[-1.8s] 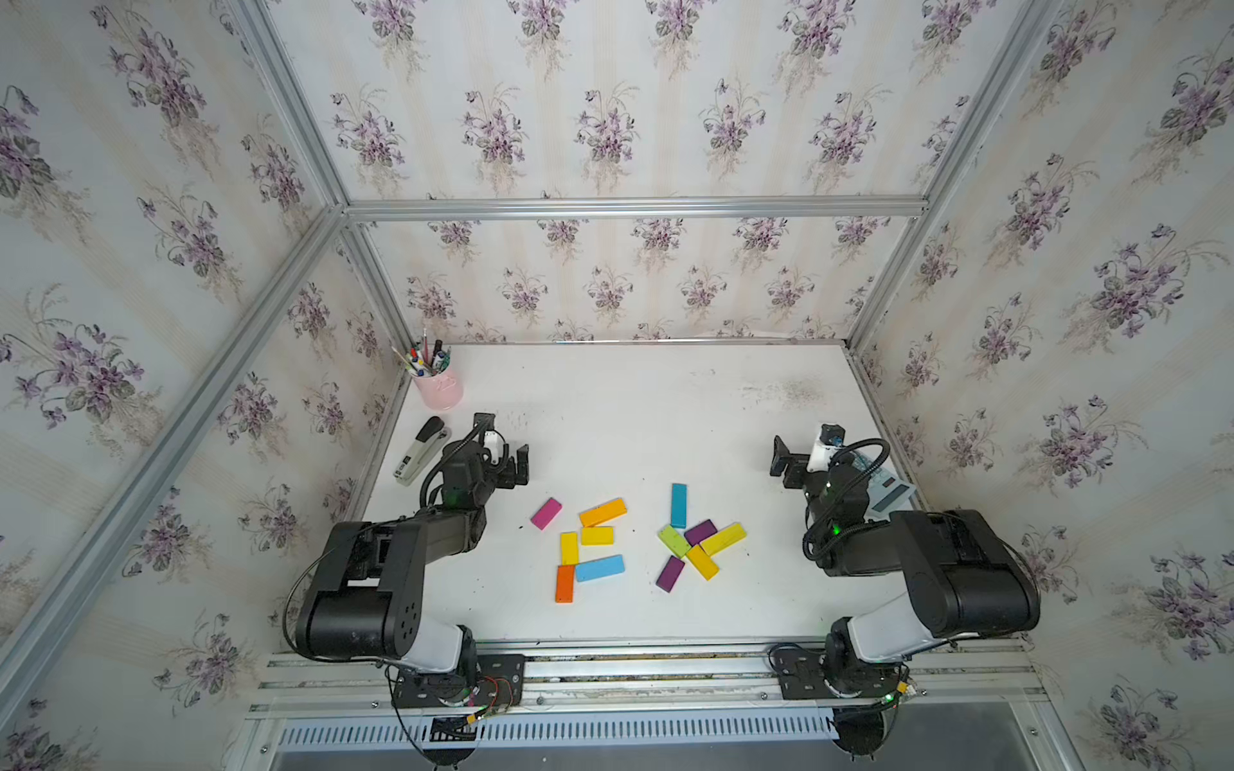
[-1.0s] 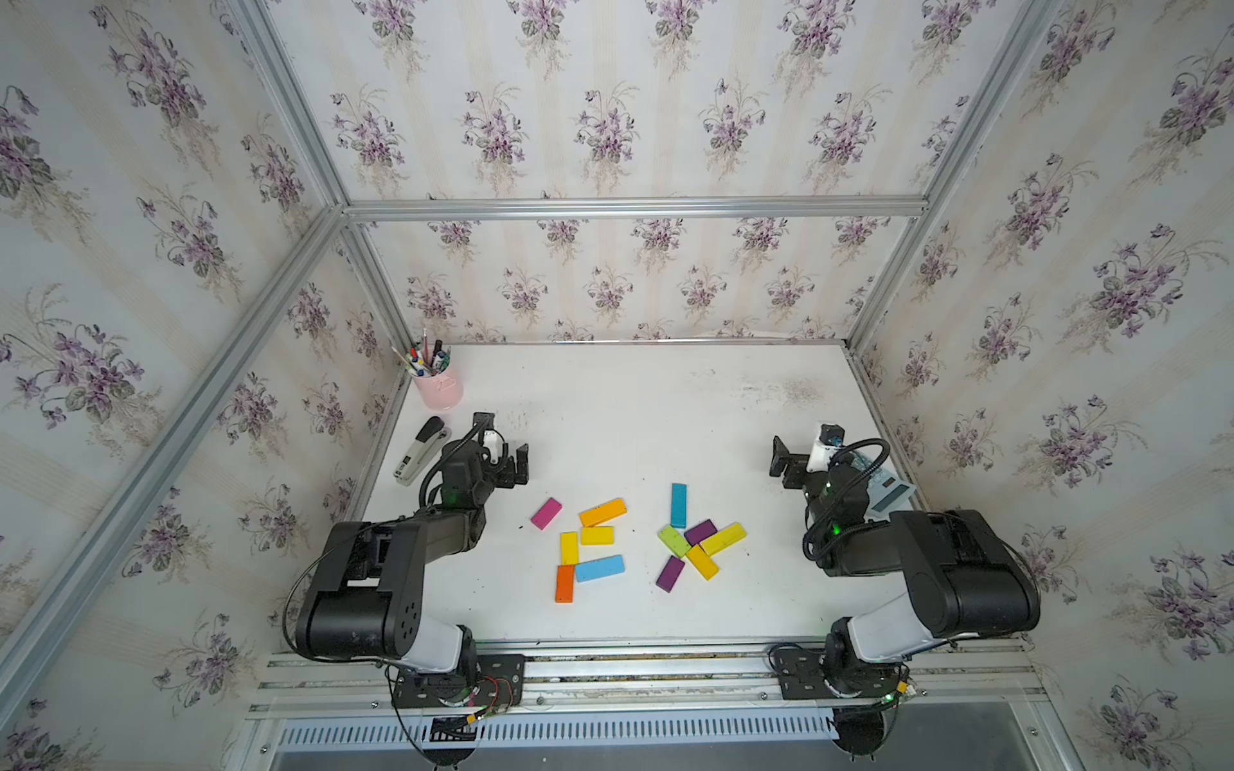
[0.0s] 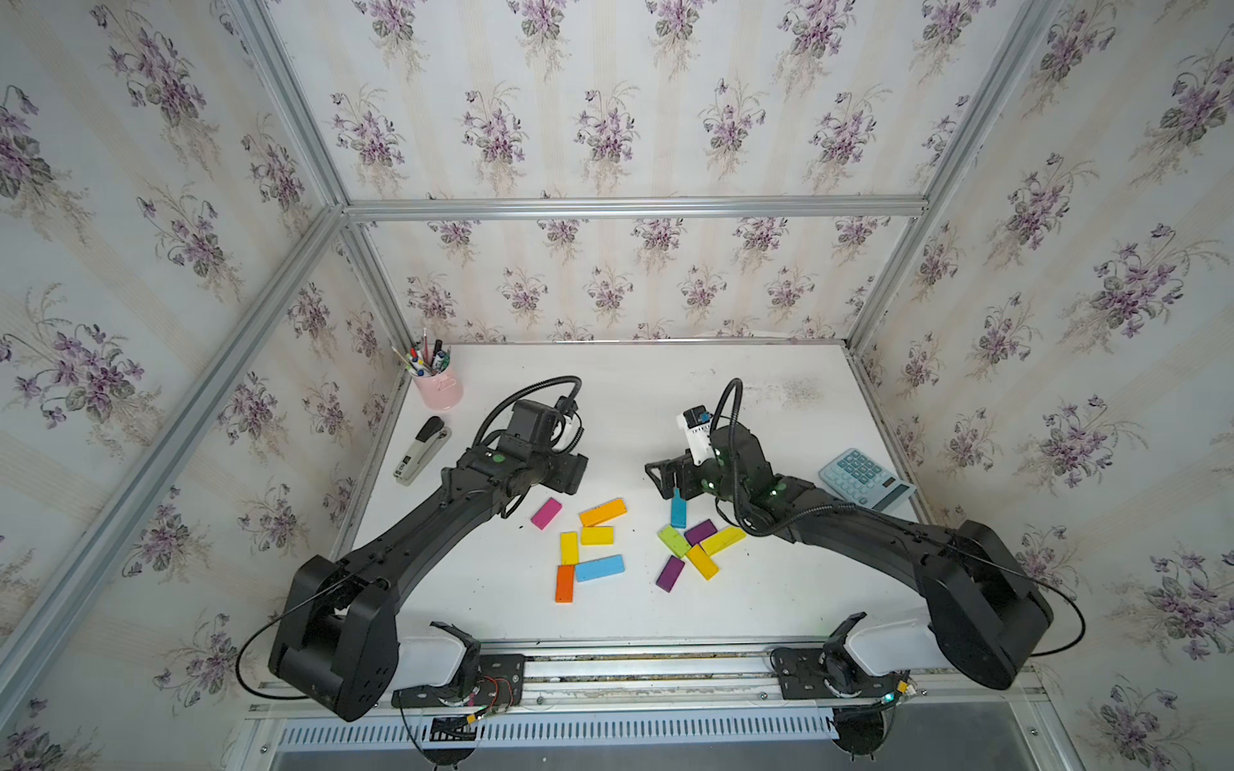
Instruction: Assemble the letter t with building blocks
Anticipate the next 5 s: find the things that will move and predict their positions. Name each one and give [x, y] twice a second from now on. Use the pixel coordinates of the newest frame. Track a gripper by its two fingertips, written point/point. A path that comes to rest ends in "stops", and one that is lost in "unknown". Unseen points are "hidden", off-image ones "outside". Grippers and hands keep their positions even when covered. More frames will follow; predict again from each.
long orange block: [602, 513] [602, 513] [601, 513] [601, 512] [600, 511] [584, 489] [578, 458] [578, 445] stops
left gripper: [584, 463]/[567, 459] [603, 499]/[591, 489] [611, 518]/[603, 503] [610, 517]/[602, 502] [609, 515]/[600, 501] [594, 488]/[580, 481] [587, 455]/[571, 453] stops
right gripper: [646, 466]/[673, 459] [642, 491]/[670, 469] [640, 503]/[669, 474] [639, 501]/[669, 472] [638, 500]/[669, 471] [641, 495]/[674, 469] [637, 490]/[672, 466] stops

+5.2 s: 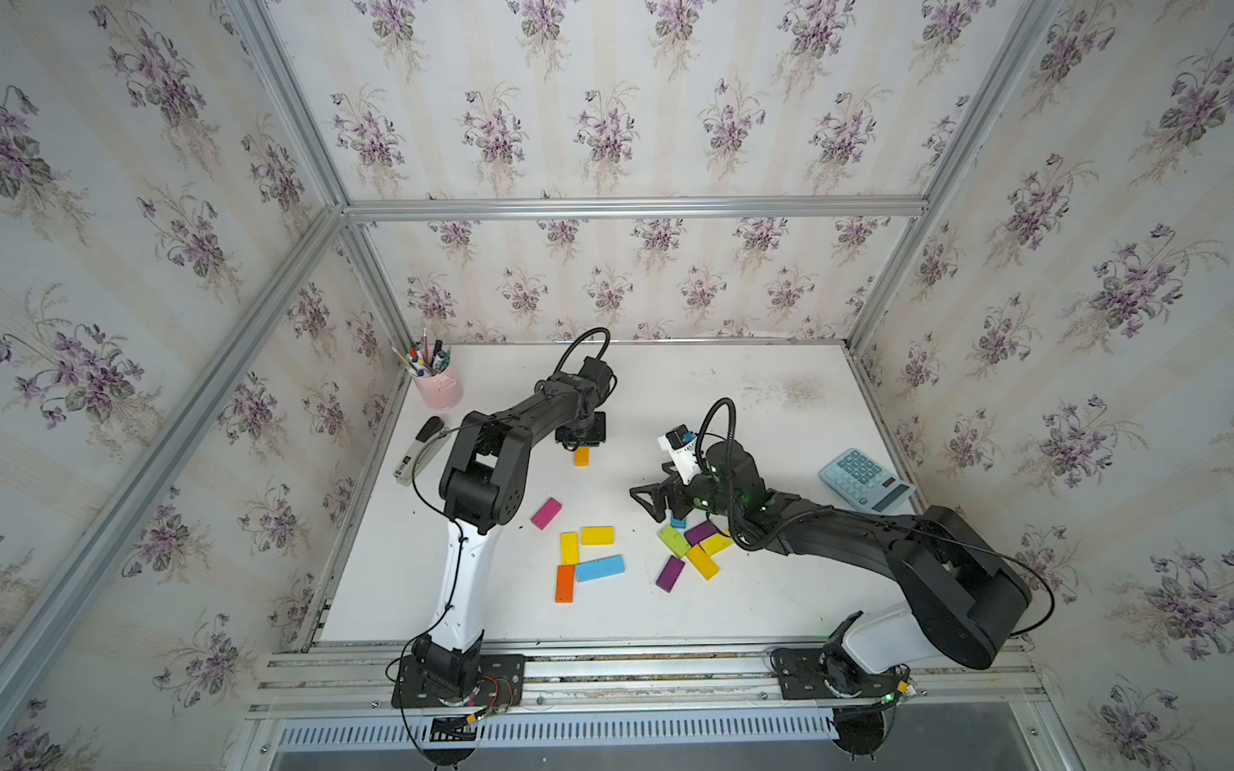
left gripper: [590, 445]/[573, 445] [594, 445]/[569, 445] [587, 457]/[566, 454] [580, 472]/[561, 466] [571, 497]/[554, 487] [557, 517]/[540, 503] [557, 517]/[540, 503] [555, 517]/[542, 505] [555, 517]/[542, 505] [555, 514]/[541, 503] [550, 496]/[538, 485]
right gripper: [629, 490]/[663, 465] [629, 490]/[663, 465] [631, 488]/[663, 463] [626, 513]/[656, 483] [621, 535]/[649, 499] stops

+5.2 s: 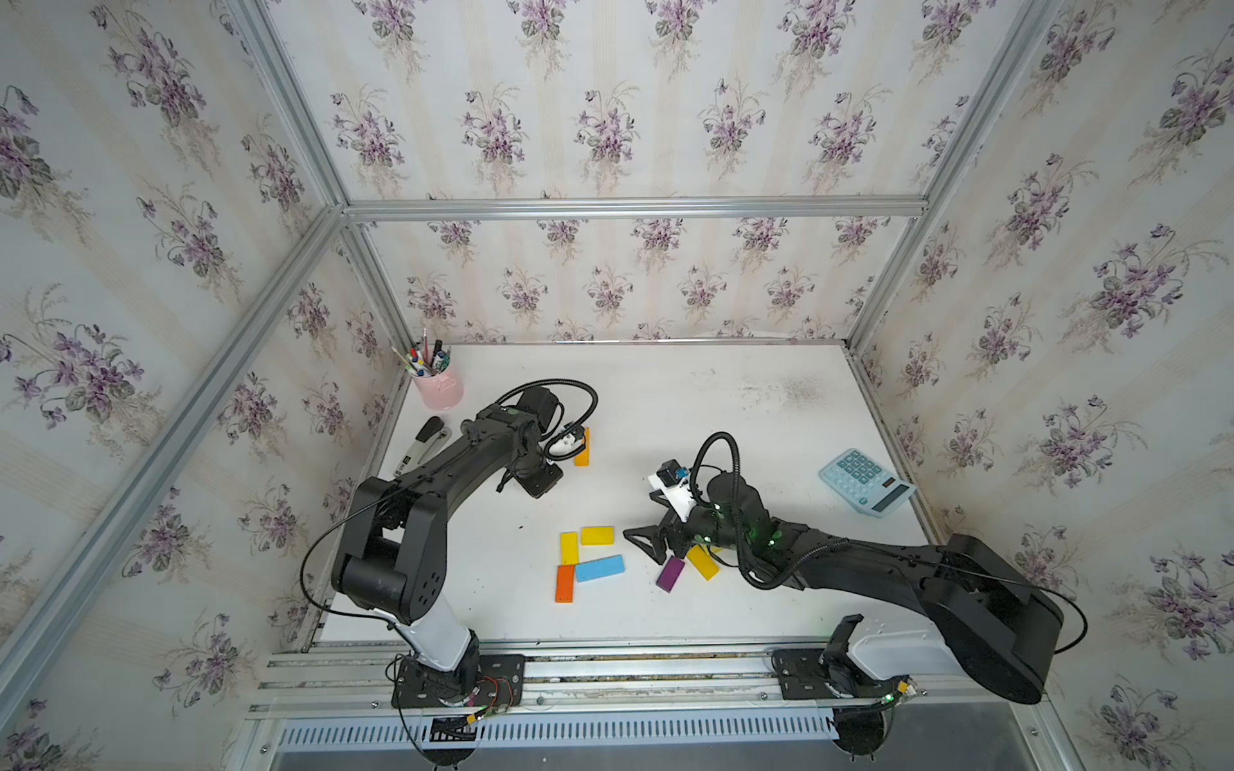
left gripper: [548, 488]/[536, 476] [555, 453]/[550, 438] [550, 448]/[549, 433] [550, 453]/[550, 438] stops
right gripper: [623, 532]/[650, 495] [613, 503]/[644, 466] stops

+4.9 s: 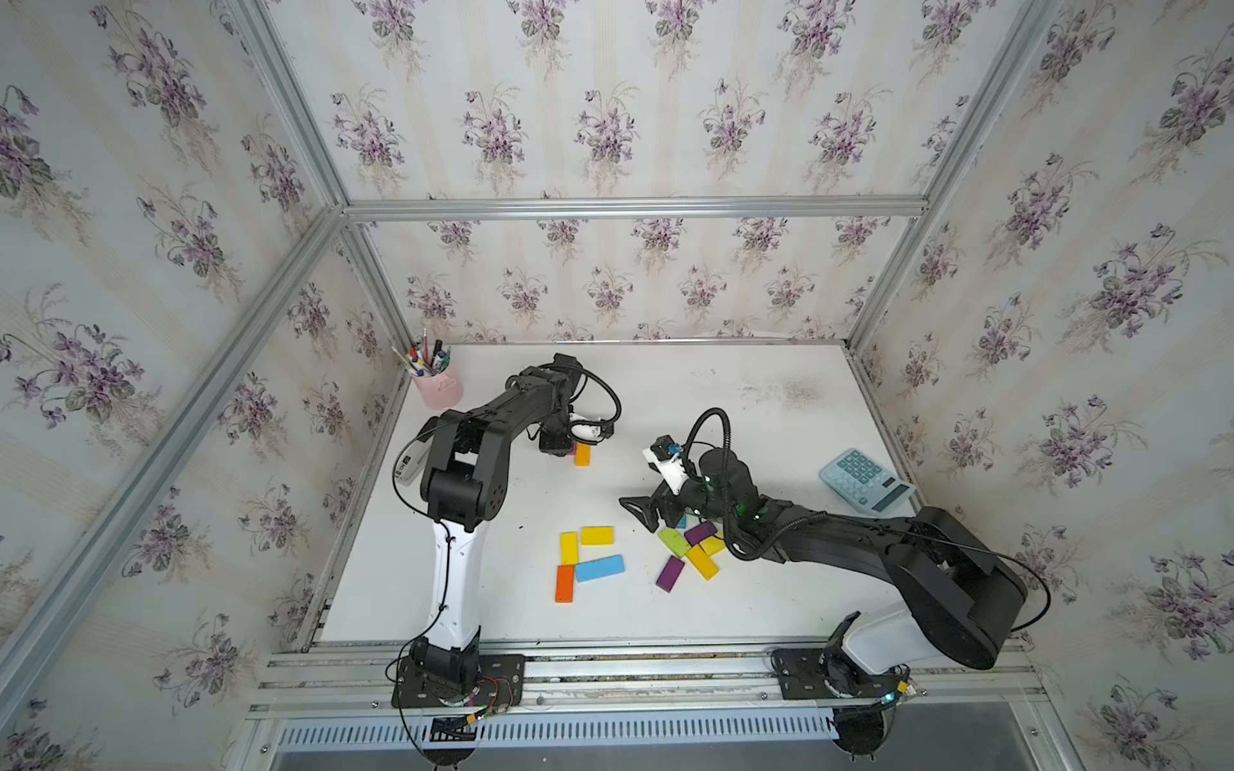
left gripper: [557, 455]/[557, 439] [557, 461]/[557, 438] [557, 455]/[557, 432] [559, 451]/[550, 432] [578, 500]/[558, 492] [587, 520]/[564, 515] [586, 531]/[563, 526] [584, 541]/[560, 539] [582, 551]/[557, 551] stops
right gripper: [619, 501]/[648, 465] [617, 501]/[648, 465] [619, 503]/[648, 466] [624, 505]/[655, 468] [630, 520]/[661, 485] [641, 521]/[671, 486] stops

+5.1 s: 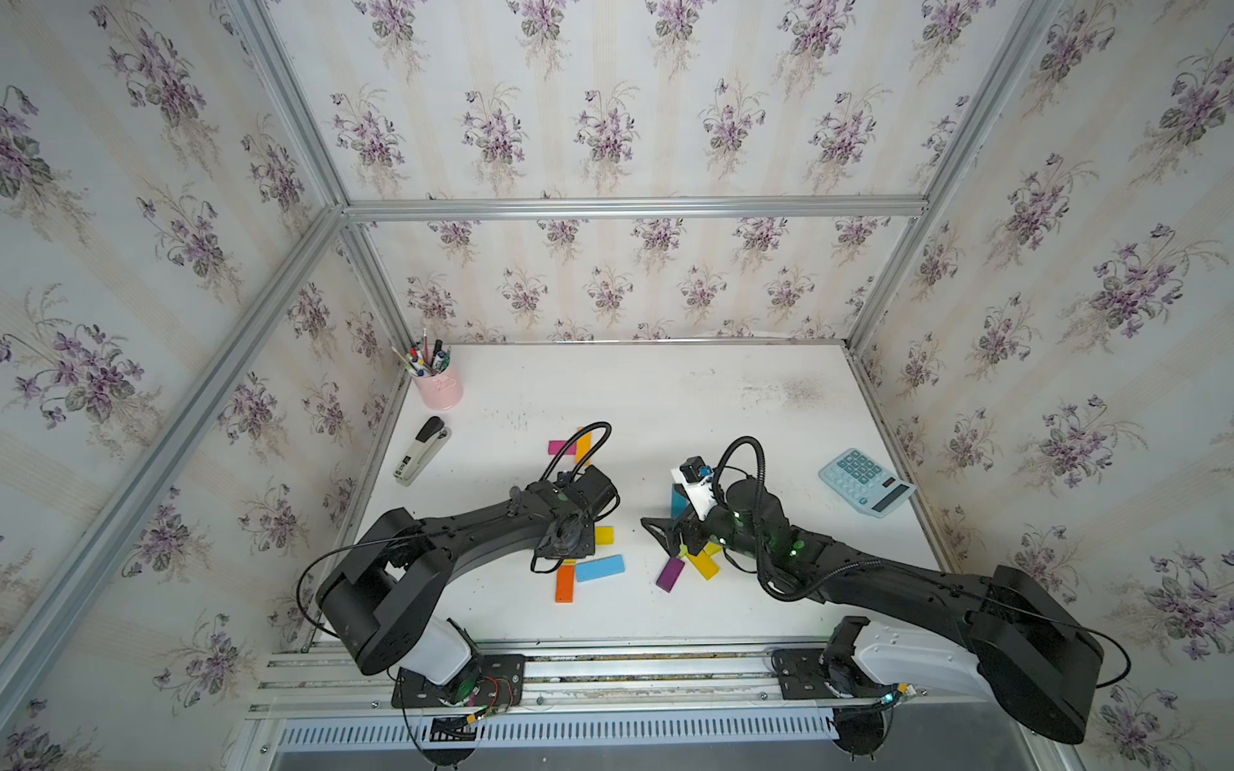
short yellow block: [569, 547] hidden hidden hidden hidden [610, 448] stops
left gripper: [578, 549]/[561, 549] [588, 494]/[572, 490] [599, 449]/[588, 440] [607, 443]/[600, 430] [607, 450]/[605, 434] [606, 455]/[606, 439] stops
right gripper: [640, 522]/[673, 486] [648, 498]/[683, 469] [649, 477]/[685, 452] [641, 481]/[676, 455] stops

